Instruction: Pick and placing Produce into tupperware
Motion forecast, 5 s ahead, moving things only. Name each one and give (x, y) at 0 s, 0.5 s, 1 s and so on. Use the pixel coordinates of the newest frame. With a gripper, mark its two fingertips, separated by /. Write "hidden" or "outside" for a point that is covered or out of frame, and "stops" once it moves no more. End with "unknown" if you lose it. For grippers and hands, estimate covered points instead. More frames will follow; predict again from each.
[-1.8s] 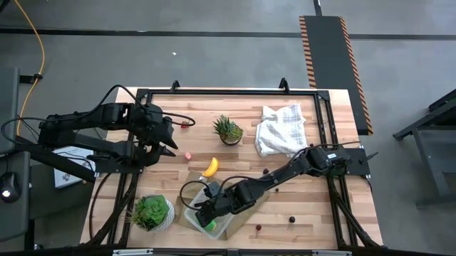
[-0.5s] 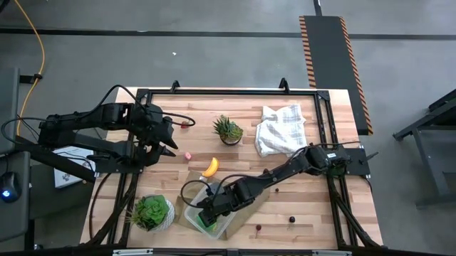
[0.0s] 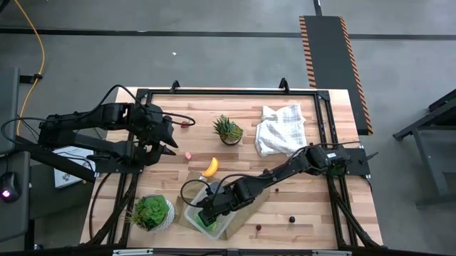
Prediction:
robot's left gripper: (177, 149)/(175, 155) (177, 149)/(175, 155) (177, 149)/(175, 155) (177, 149)/(175, 155) (177, 149)/(175, 155) (176, 149)/(174, 155) (177, 146)/(175, 152) (177, 146)/(175, 152) (177, 143)/(177, 149) (182, 141)/(183, 146) (183, 137)/(185, 142)
robot's right gripper: (207, 217)/(220, 208) (204, 217)/(216, 208) (212, 216)/(224, 207) (211, 218)/(225, 208) (202, 218)/(216, 208) (219, 199)/(234, 189) (240, 187)/(250, 179) (249, 166)/(252, 163) (284, 145)/(286, 142) (291, 173)/(291, 171) (286, 180)/(286, 179)

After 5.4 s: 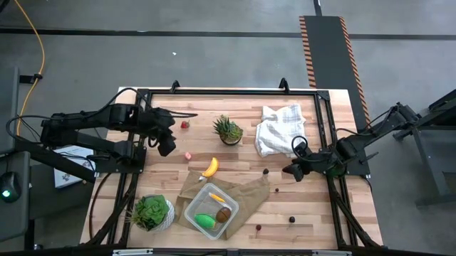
robot's left gripper: (172, 133)/(175, 138) (176, 129)/(179, 134) (180, 121)/(183, 125) (177, 122)/(180, 126) (174, 118)/(178, 122) (179, 118)/(183, 121) (179, 118)/(184, 125) (180, 122)/(183, 128) stops
robot's right gripper: (282, 170)/(283, 170) (281, 166)/(282, 166) (281, 163)/(281, 163) (281, 163)/(281, 163) (280, 163)/(281, 163) (280, 163)/(280, 163) (279, 163)/(280, 163) (278, 163)/(279, 163) (278, 163)/(279, 163) (278, 161)/(278, 161) (277, 159)/(278, 159)

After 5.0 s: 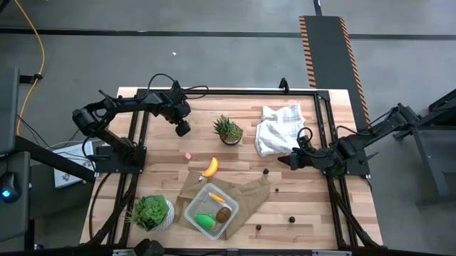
robot's left gripper: (183, 121)/(186, 128) (183, 122)/(187, 129) (184, 122)/(187, 128) (184, 123)/(186, 127) (184, 125)/(186, 129) (185, 124)/(187, 127) (185, 147)/(185, 151) (189, 174)/(188, 179) (202, 185)/(202, 192) (212, 197)/(212, 204) (209, 198)/(210, 205)

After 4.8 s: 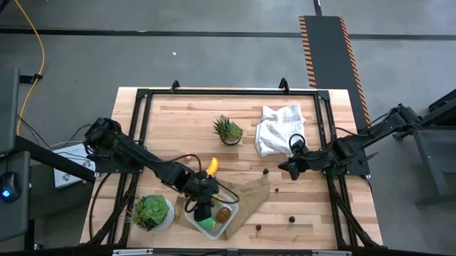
robot's left gripper: (212, 199)/(213, 205) (210, 200)/(210, 206) (209, 199)/(210, 209) (213, 193)/(214, 202) (201, 164)/(205, 172) (182, 159)/(185, 166) (170, 154)/(174, 160) (171, 151)/(175, 157) (180, 148)/(183, 153) stops
robot's right gripper: (278, 167)/(278, 166) (277, 168)/(278, 167) (277, 168)/(277, 168) (277, 168)/(277, 168) (277, 169)/(278, 169) (277, 168)/(278, 168) (275, 165)/(276, 165) (274, 160)/(275, 160) (274, 157)/(274, 157) stops

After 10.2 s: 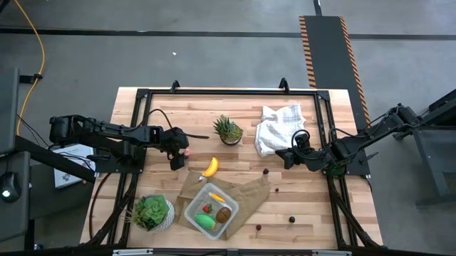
small pink fruit: (187, 152) (187, 152) (187, 152) (188, 154) (188, 154) (189, 154) (192, 156) (195, 158) (197, 172) (200, 194) (207, 204)
robot's left gripper: (186, 149)/(187, 158) (187, 148)/(188, 157) (187, 150)/(187, 157) (186, 152)/(187, 159) (188, 151)/(188, 158) (188, 151)/(188, 158) (188, 154)/(189, 159) (196, 155)/(196, 159) (199, 173)/(198, 178) (202, 193)/(202, 198) (210, 205)/(211, 210)
robot's right gripper: (275, 152)/(275, 151) (275, 151)/(275, 151) (275, 151)/(275, 151) (275, 151)/(275, 151) (275, 151)/(275, 151) (275, 151)/(276, 151) (275, 151)/(276, 151) (275, 151)/(276, 151) (275, 154)/(275, 154) (275, 165)/(275, 164) (275, 171)/(275, 170)

